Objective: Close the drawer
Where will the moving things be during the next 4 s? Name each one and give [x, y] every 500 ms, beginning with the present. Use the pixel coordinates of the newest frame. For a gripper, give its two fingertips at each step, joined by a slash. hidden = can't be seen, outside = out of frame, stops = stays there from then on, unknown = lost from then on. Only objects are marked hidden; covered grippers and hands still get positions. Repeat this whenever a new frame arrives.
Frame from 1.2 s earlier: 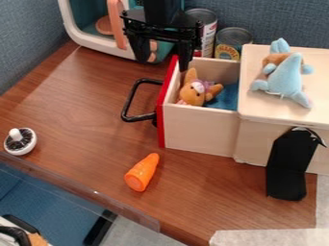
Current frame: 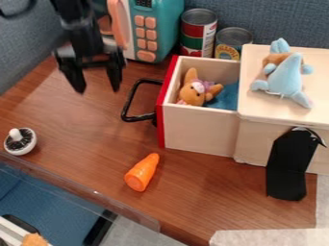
wooden drawer with red front: [199, 105] [201, 106] [202, 106] [202, 106] [202, 106] [209, 107] [229, 109] [255, 111] [261, 110]
brown plush bunny: [198, 91] [199, 92] [200, 92] [200, 92] [200, 92] [207, 92] [213, 92] hidden hidden
blue cloth: [224, 99] [225, 100] [226, 100] [226, 100] [226, 100] [233, 100] [240, 101] hidden hidden
black robot gripper: [81, 93]/[116, 91] [86, 115]/[120, 114] [90, 101]/[127, 101] [101, 109]/[138, 110] [118, 113]/[135, 113] [132, 113]/[140, 113] [151, 116]/[158, 115] [175, 115]/[182, 114] [178, 108]/[186, 108]

